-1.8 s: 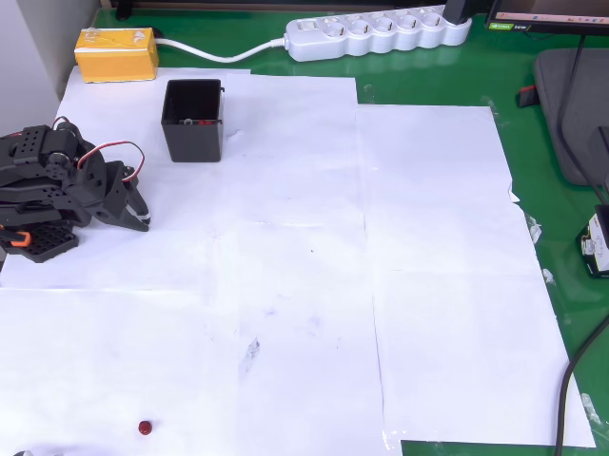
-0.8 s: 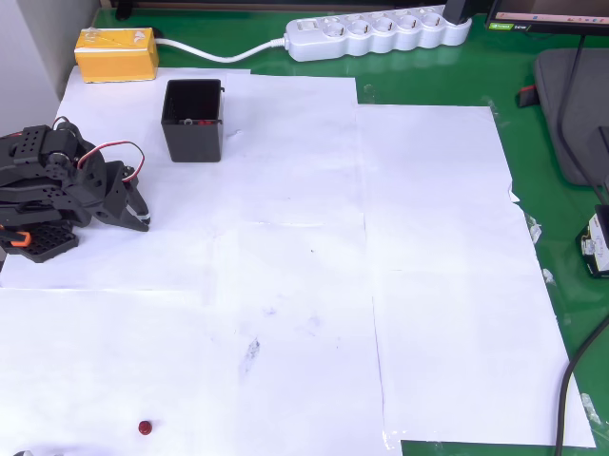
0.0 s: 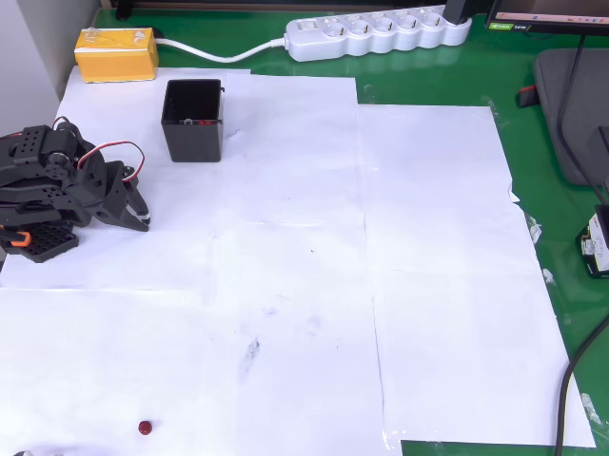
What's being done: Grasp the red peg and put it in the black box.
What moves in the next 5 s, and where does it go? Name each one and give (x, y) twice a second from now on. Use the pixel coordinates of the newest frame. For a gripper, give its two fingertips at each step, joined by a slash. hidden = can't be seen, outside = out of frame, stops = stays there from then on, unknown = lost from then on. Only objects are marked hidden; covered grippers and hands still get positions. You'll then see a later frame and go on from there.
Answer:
black robot gripper: (147, 230)/(149, 221) (147, 230)/(149, 221) (147, 230)/(149, 221) (177, 229)/(179, 220) (205, 236)/(205, 228) (228, 246)/(228, 238) (247, 257)/(251, 237) (231, 281)/(243, 228) (203, 314)/(228, 241) (159, 355)/(208, 283) (123, 384)/(186, 318)

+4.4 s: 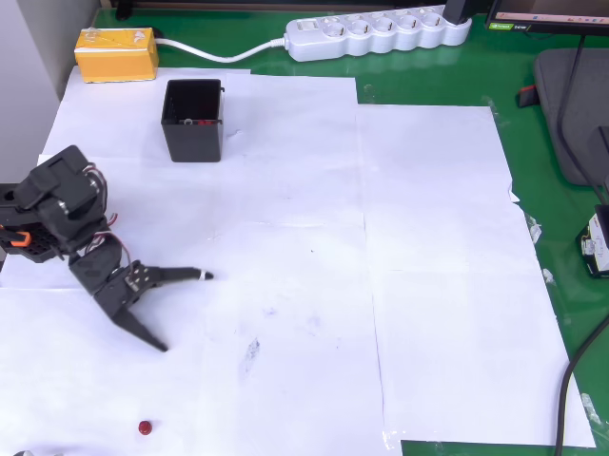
black robot gripper: (167, 350)/(212, 276) (130, 379)/(191, 311) (93, 408)/(169, 347) (105, 430)/(180, 366) (119, 444)/(193, 379) (125, 445)/(199, 380) (129, 443)/(200, 379) (134, 441)/(202, 382) (134, 441)/(203, 382) (139, 438)/(196, 394) (145, 435)/(191, 404)

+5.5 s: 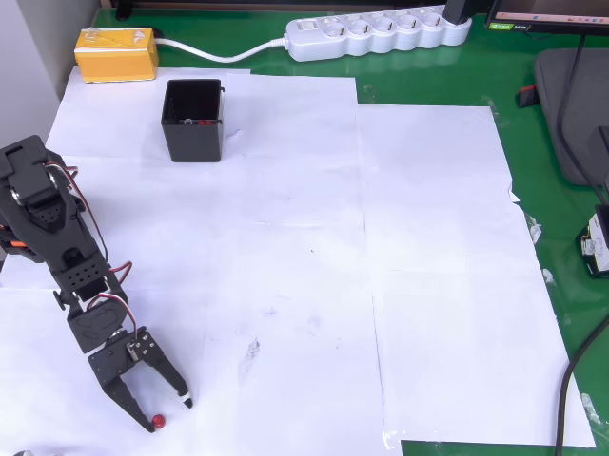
red peg: (158, 421) (158, 421) (156, 419) (163, 396) (179, 359) (204, 268) (228, 187) (214, 129) (192, 103) (191, 109) hidden
black robot gripper: (152, 431)/(190, 407) (153, 430)/(176, 414) (150, 428)/(164, 417) (158, 404)/(171, 394) (173, 368)/(185, 356) (197, 276)/(208, 265) (223, 196)/(230, 184) (209, 136)/(214, 124) (188, 110)/(193, 97) (185, 108)/(191, 92) (187, 113)/(191, 98)

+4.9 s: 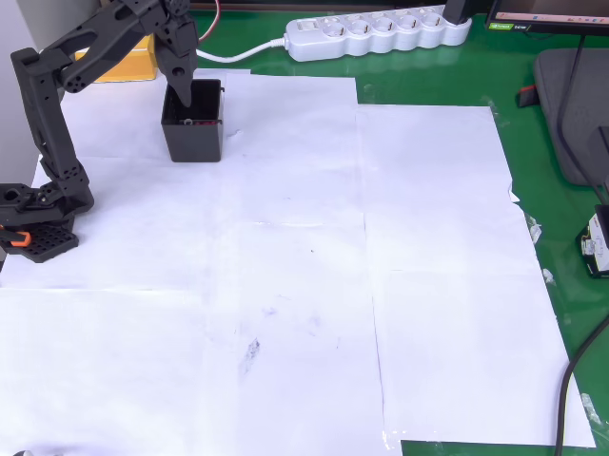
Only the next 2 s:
black robot gripper: (187, 106)/(192, 92) (184, 137)/(189, 124) (163, 180)/(166, 169) (138, 216)/(140, 206) (147, 223)/(147, 215)

